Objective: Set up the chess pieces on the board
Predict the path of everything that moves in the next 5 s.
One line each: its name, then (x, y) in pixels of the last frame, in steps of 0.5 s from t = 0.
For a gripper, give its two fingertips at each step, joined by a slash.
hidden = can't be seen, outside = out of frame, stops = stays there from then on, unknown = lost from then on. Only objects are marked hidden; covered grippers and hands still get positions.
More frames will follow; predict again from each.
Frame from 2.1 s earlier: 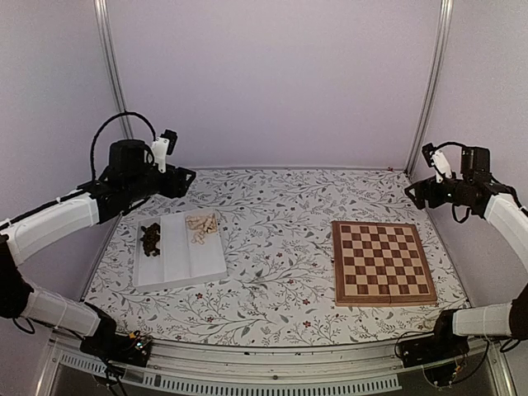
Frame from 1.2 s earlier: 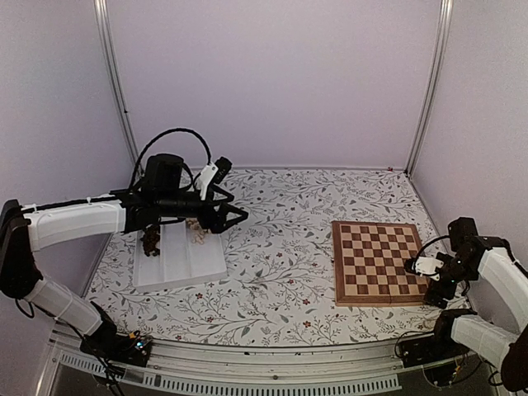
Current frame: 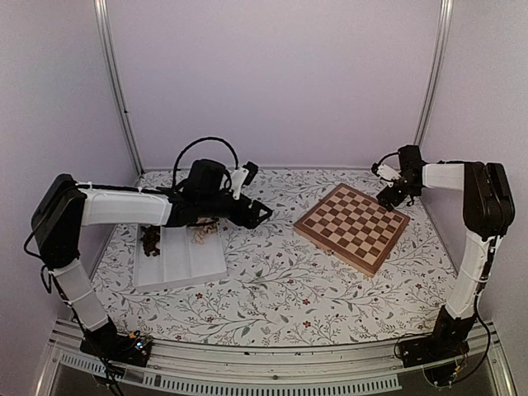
wooden chessboard: (352, 227) (352, 227) (352, 227) (352, 227) (352, 228) (351, 228) (344, 226) (338, 225) (338, 225) (338, 226) (332, 230)
robot's left gripper: (251, 203)/(271, 213) (288, 203)/(299, 205) (300, 207)/(300, 207) (298, 221)/(298, 221) (292, 247)/(293, 247) (288, 242)/(288, 242) (292, 222)/(292, 222) (281, 249)/(281, 249) (272, 242)/(272, 242) (288, 238)/(288, 238) (284, 257)/(284, 257)
robot's right gripper: (382, 203)/(400, 186) (430, 189)/(430, 189) (418, 224)/(418, 224) (409, 229)/(410, 229) (407, 228)/(407, 228) (404, 228)/(405, 228) (393, 226)/(394, 226) (386, 226)/(387, 225) (386, 226)/(387, 225) (384, 226)/(385, 225) (377, 232)/(378, 231)

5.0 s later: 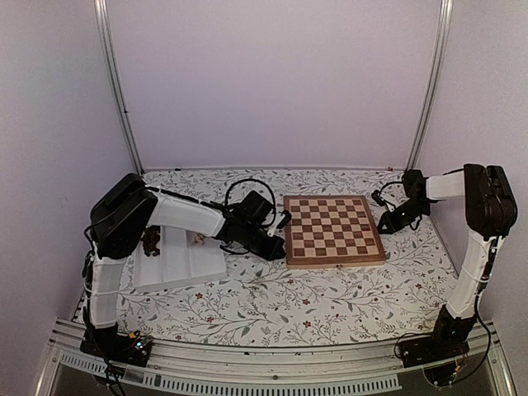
white tray of chess pieces: (180, 250) (180, 250) (181, 251) (189, 260) (211, 273) stops
light wooden pawn: (199, 238) hidden hidden hidden hidden (231, 262) stops
light wooden pawn: (196, 237) hidden hidden hidden hidden (227, 260) stops
robot's left gripper: (284, 256)/(284, 256) (249, 246)/(256, 249) (212, 263)/(212, 263) (233, 284)/(233, 284) (263, 292)/(264, 294) (218, 214)/(231, 220) (196, 200)/(206, 200) (190, 187)/(200, 187) (188, 182)/(199, 182) stops
robot's right gripper: (377, 231)/(378, 231) (377, 233)/(380, 232) (378, 232)/(384, 230) (378, 233)/(384, 231) (378, 233)/(384, 231) (371, 209)/(377, 204) (278, 215)/(278, 205) (241, 238)/(240, 227) (243, 256)/(240, 244) (238, 257)/(235, 244) (233, 259)/(231, 247)

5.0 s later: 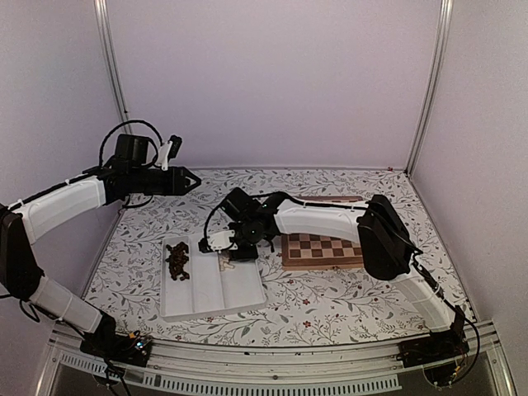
light wooden pawn: (229, 263) (229, 263) (229, 263) (231, 265) (232, 267) (230, 255) (227, 239) (234, 227) (288, 231) (306, 239) (323, 247)
robot's left gripper: (190, 182)/(200, 182) (190, 183)/(200, 182) (190, 183)/(201, 182) (191, 183)/(201, 182) (191, 183)/(201, 183) (192, 184)/(202, 183) (192, 184)/(202, 183) (201, 184)/(210, 186) (204, 180)/(214, 184) (230, 177)/(239, 180) (225, 179)/(234, 182)
robot's right gripper: (232, 259)/(231, 247) (228, 244)/(228, 232) (230, 251)/(229, 240) (234, 262)/(233, 252) (234, 265)/(234, 254) (230, 259)/(231, 249) (228, 253)/(229, 250) (224, 212)/(225, 208) (301, 229)/(302, 226) (333, 234)/(334, 231) (328, 243)/(330, 239)

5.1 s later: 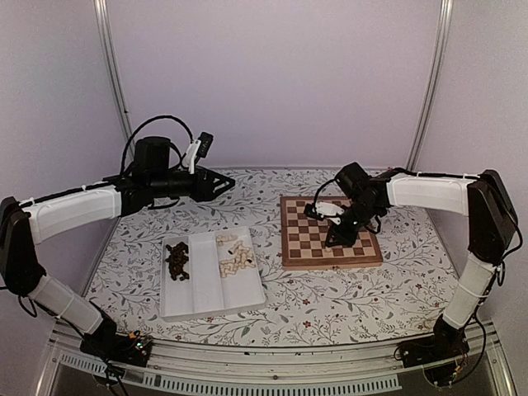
tall light wooden chess piece: (236, 246) (236, 246) (236, 246) (236, 246) (236, 246) (236, 246) (236, 246) (236, 246) (236, 246) (252, 202) (269, 205)
robot's left gripper: (225, 180)/(234, 183) (225, 181)/(234, 184) (225, 181)/(233, 184) (225, 181)/(233, 185) (218, 189)/(229, 192) (225, 233)/(232, 236) (229, 242)/(237, 246) (229, 249)/(236, 253) (230, 250)/(234, 252) (240, 213)/(244, 215) (272, 209)/(275, 211)
robot's right gripper: (328, 243)/(329, 240) (326, 246)/(327, 243) (326, 246)/(327, 243) (327, 248)/(329, 242) (329, 233)/(333, 225) (347, 230)/(350, 223) (344, 232)/(347, 226) (344, 233)/(347, 226) (344, 229)/(347, 223) (328, 185)/(330, 180) (288, 195)/(287, 191)

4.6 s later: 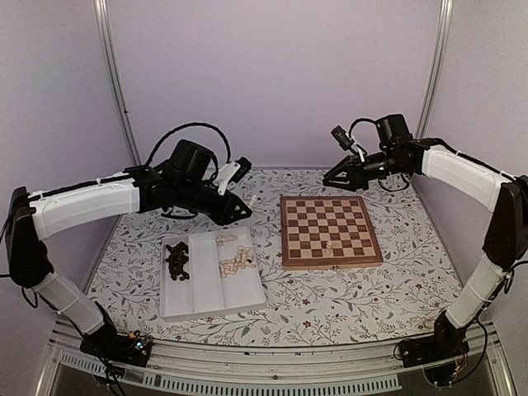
tall light wooden chess piece: (252, 202) (271, 205) (284, 208) (313, 219) (339, 231) (343, 242) (339, 248) stops
robot's left gripper: (246, 212)/(250, 214) (275, 211)/(277, 213) (283, 214)/(285, 217) (276, 206)/(284, 214) (256, 194)/(265, 204) (240, 194)/(251, 204) (240, 194)/(250, 204) (239, 194)/(250, 204) (239, 194)/(250, 204) (239, 198)/(249, 208) (230, 230)/(237, 236)
robot's right gripper: (323, 183)/(325, 179) (286, 198)/(285, 194) (283, 205)/(283, 204) (308, 210)/(308, 208) (343, 229)/(345, 225) (342, 241)/(343, 237) (337, 248)/(338, 245) (336, 247)/(337, 244) (335, 246)/(337, 242) (337, 226)/(341, 217) (353, 238)/(358, 230)

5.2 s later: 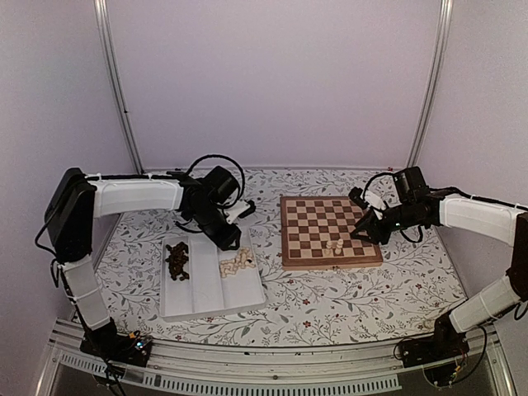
light wooden pawn: (228, 262) (228, 262) (228, 264) (236, 246) (248, 239) (261, 236) (276, 238) (292, 238) (301, 239) (305, 241) (313, 245)
robot's left gripper: (229, 241)/(237, 248) (223, 252)/(231, 260) (226, 259)/(232, 265) (229, 241)/(233, 245) (255, 232)/(258, 234) (266, 224)/(267, 225) (280, 230)/(282, 232) (299, 232)/(301, 234) (300, 233)/(302, 235) (305, 236)/(307, 238) (311, 248)/(315, 252)
robot's right gripper: (352, 235)/(356, 227) (352, 235)/(356, 227) (352, 235)/(356, 227) (348, 224)/(351, 216) (301, 217)/(302, 204) (279, 236)/(279, 221) (352, 207)/(357, 198) (372, 205)/(378, 198) stops

